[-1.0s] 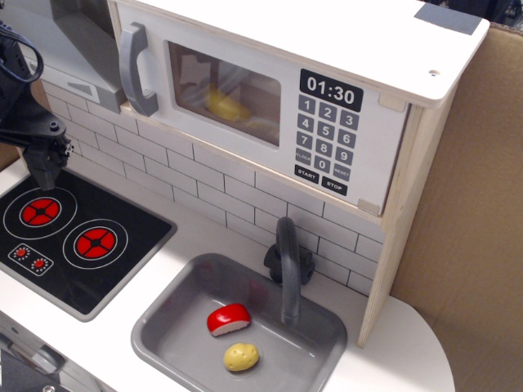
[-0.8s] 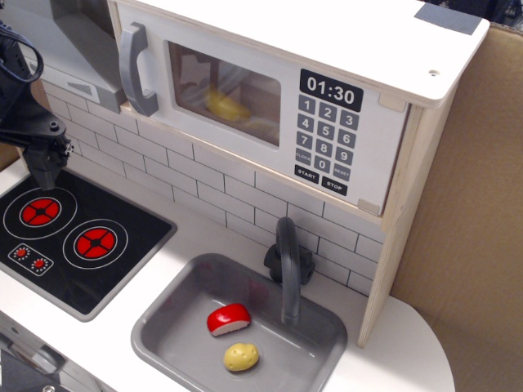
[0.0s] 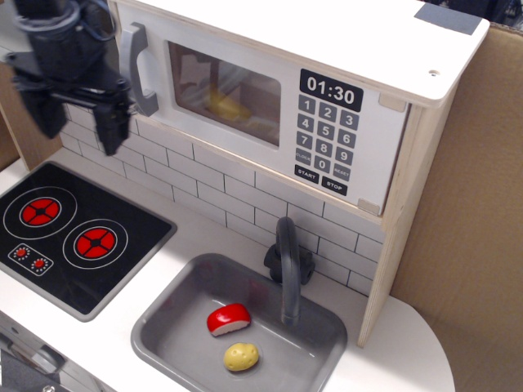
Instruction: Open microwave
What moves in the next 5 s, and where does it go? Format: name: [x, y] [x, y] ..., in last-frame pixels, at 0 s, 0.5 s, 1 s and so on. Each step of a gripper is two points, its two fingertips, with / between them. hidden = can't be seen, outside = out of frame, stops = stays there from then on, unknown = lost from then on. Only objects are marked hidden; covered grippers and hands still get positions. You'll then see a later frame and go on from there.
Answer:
white microwave door with gray handle: [254, 107] [254, 107] [254, 107] [254, 107] [254, 107] [254, 107] [244, 120] [239, 125] [239, 125] [238, 126] [234, 131]
black robot gripper: [51, 137]/[110, 155] [82, 106]/[136, 122] [90, 78]/[145, 91] [92, 72]/[139, 84] [108, 82]/[124, 89] [109, 85]/[125, 91] [83, 113]/[99, 120] [38, 108]/[51, 119] [0, 61]/[2, 75] [7, 56]/[51, 69] [39, 99]/[98, 113]

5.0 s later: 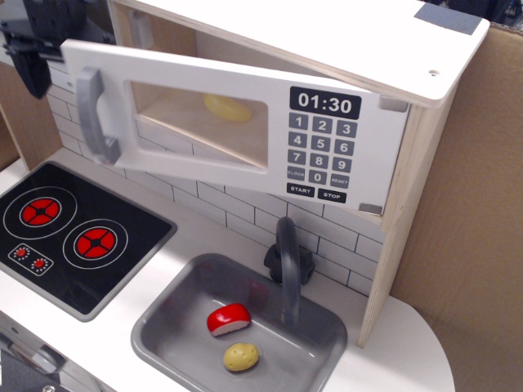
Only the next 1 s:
white microwave door with gray handle: [234, 131] [217, 164] [213, 212]
black robot gripper: [39, 99]/[98, 113] [14, 149]/[75, 166] [20, 229]/[80, 247]

